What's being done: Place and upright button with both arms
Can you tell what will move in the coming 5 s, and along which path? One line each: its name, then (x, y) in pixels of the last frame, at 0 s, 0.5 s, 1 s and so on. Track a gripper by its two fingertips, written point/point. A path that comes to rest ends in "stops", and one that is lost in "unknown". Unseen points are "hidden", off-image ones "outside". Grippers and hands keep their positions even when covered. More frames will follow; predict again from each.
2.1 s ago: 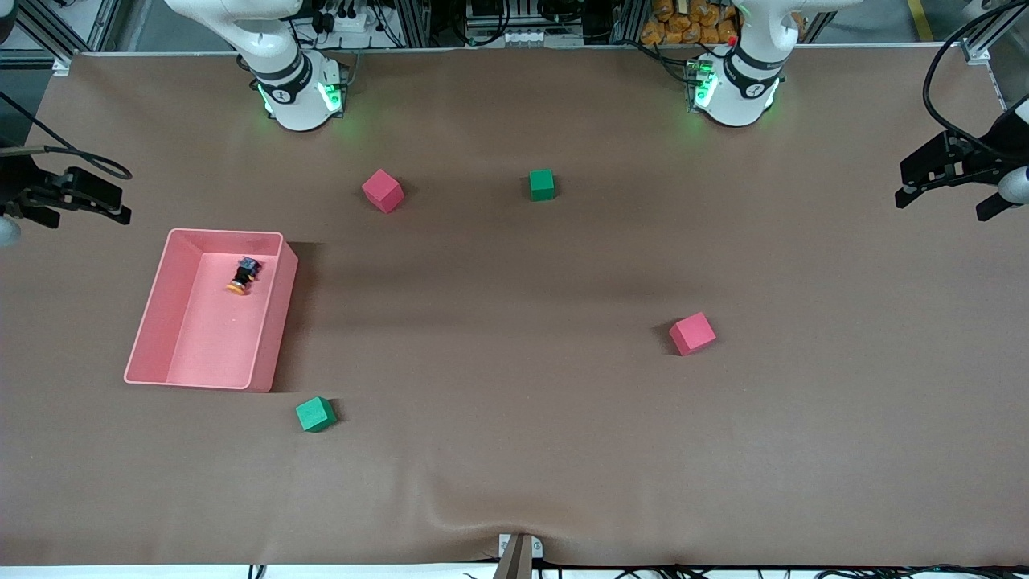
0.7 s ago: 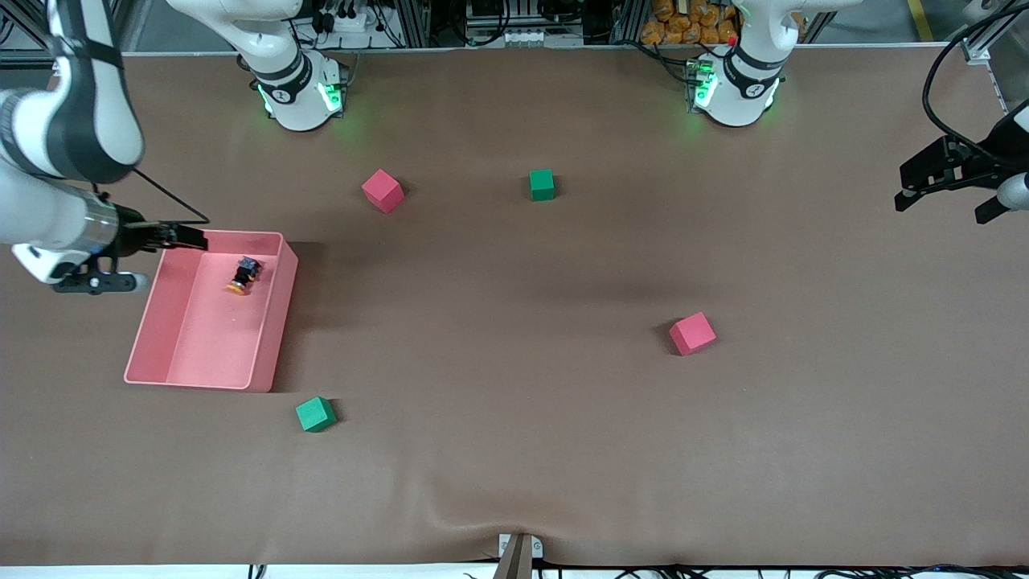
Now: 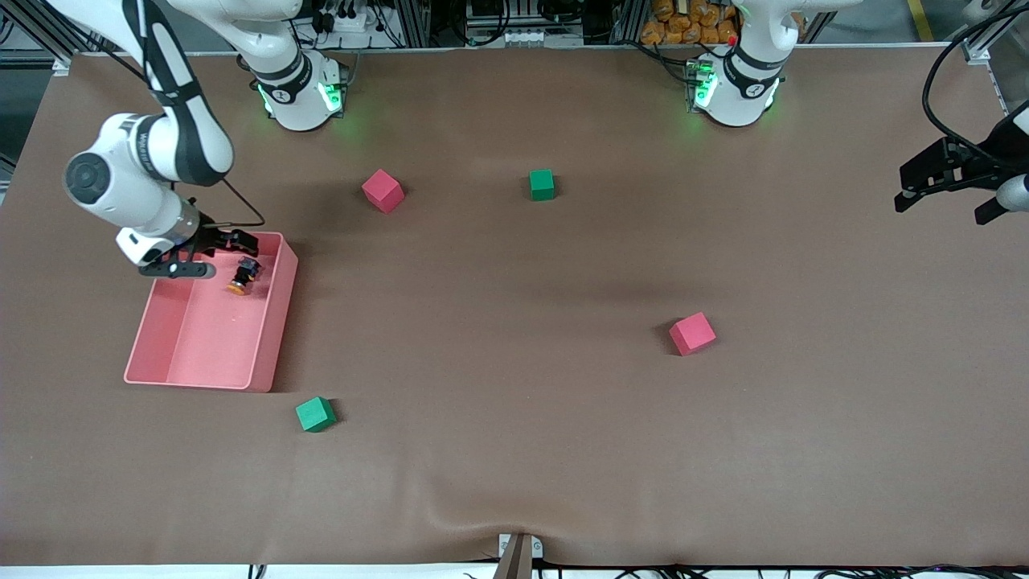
black push button with orange cap: (243, 275) (245, 270) (246, 269) (246, 269) (246, 269) (246, 269) (247, 270) (247, 271) (239, 276) (232, 293) (249, 314)
robot's right gripper: (213, 252)/(253, 252) (234, 246)/(271, 246) (237, 248)/(274, 248) (237, 252)/(274, 252) (232, 259)/(270, 258) (233, 260)/(271, 258) (243, 261)/(265, 260) (245, 261)/(263, 260) (238, 271)/(257, 270) (204, 274)/(223, 273) (234, 302)/(255, 298)

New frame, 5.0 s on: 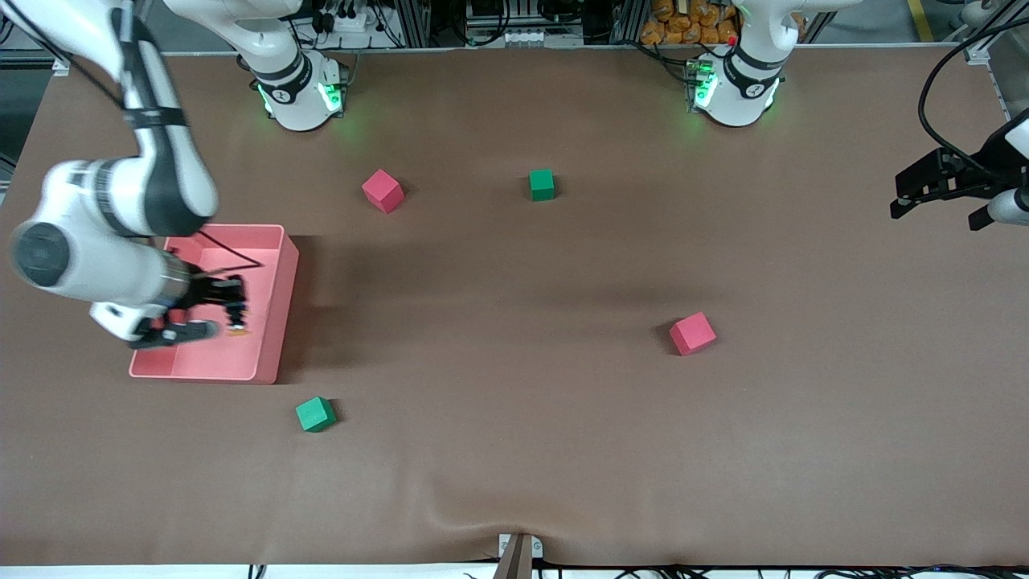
black push button with orange cap: (236, 314) (371, 320) (519, 320) (548, 320) (549, 319) (549, 319) (550, 318) (550, 318) (550, 318) hidden hidden
robot's left gripper: (896, 214)/(969, 223) (897, 214)/(970, 223) (897, 214)/(970, 223) (892, 218)/(964, 228) (890, 220)/(961, 229) (872, 226)/(941, 237) (808, 249)/(869, 263) (707, 276)/(763, 282) (611, 288)/(663, 288) (556, 315)/(604, 311) (529, 319)/(574, 310)
robot's right gripper: (224, 299)/(244, 296) (360, 306)/(382, 303) (505, 305)/(525, 303) (538, 307)/(557, 304) (535, 307)/(566, 301) (505, 313)/(552, 309) (411, 306)/(462, 306) (308, 304)/(358, 298) (207, 279)/(259, 272) (157, 271)/(210, 262) (95, 253)/(152, 248)

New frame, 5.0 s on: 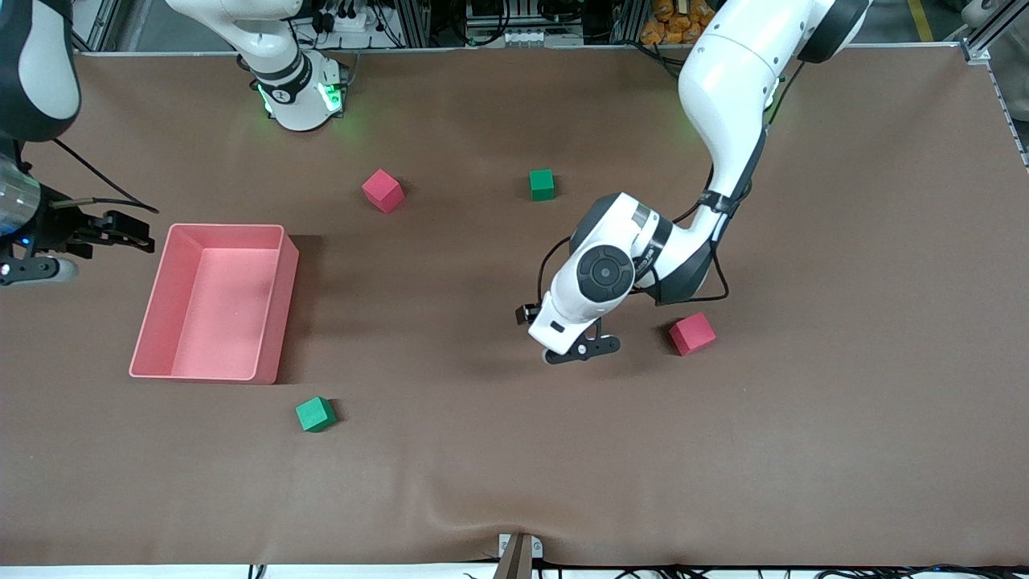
robot's left gripper: (530, 320)/(574, 311) (525, 325)/(566, 315) (523, 321)/(561, 313) (533, 326)/(565, 319) (537, 325)/(564, 319) (537, 328)/(554, 324) (512, 315)/(529, 309) (508, 308)/(524, 299) (521, 290)/(535, 278) (526, 286)/(539, 275) (531, 283)/(543, 272)
robot's right gripper: (93, 252)/(150, 247) (74, 242)/(136, 238) (70, 230)/(134, 228) (85, 228)/(148, 231) (67, 227)/(132, 231) (66, 220)/(130, 225) (70, 216)/(134, 220) (78, 219)/(141, 222) stops

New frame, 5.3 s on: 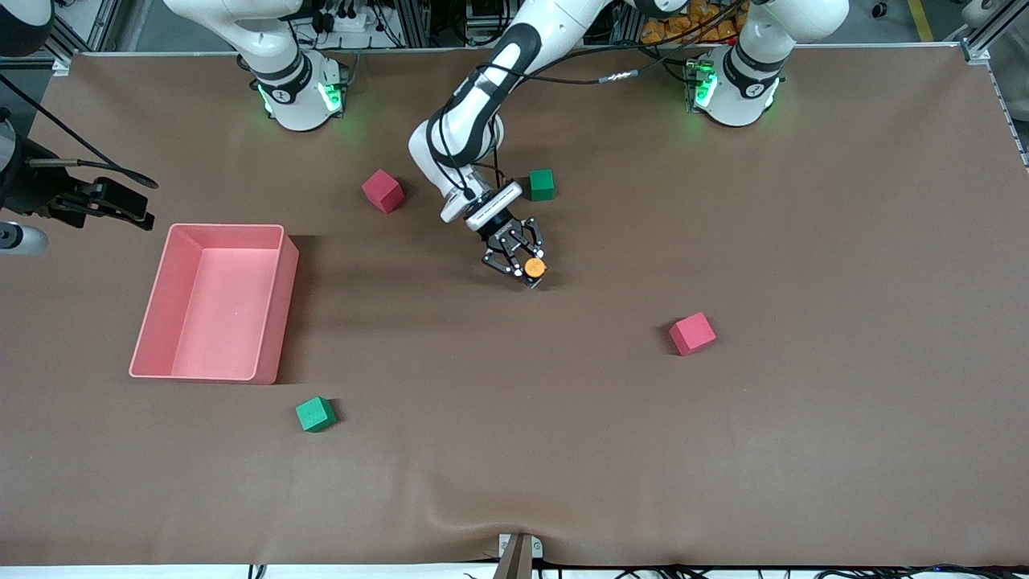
robot's left gripper: (533, 282)/(545, 271) (535, 283)/(548, 272) (536, 281)/(548, 270) (531, 284)/(552, 266) (519, 284)/(550, 257) (504, 266)/(539, 238) (544, 297)/(585, 269) (603, 336)/(655, 315) (675, 365)/(735, 355) (711, 375)/(767, 366) (726, 346)/(781, 334)
robot's right gripper: (86, 221)/(149, 224) (87, 223)/(150, 225) (85, 222)/(147, 225) (80, 221)/(143, 224) (63, 216)/(125, 222) (65, 215)/(127, 220) (66, 215)/(127, 220) (64, 213)/(126, 219) (48, 197)/(111, 203) stops

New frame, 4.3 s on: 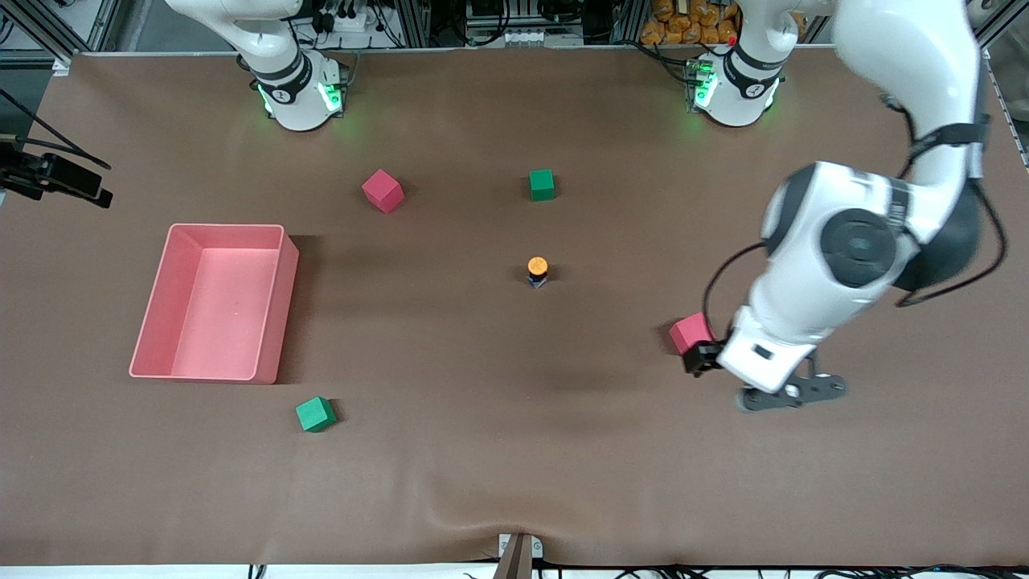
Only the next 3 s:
robot's left gripper: (697, 373)/(754, 363) (717, 360)/(772, 349) (773, 291)/(835, 281) (838, 213)/(904, 203) (865, 187)/(930, 178) (872, 195)/(937, 187) (891, 198)/(959, 192)

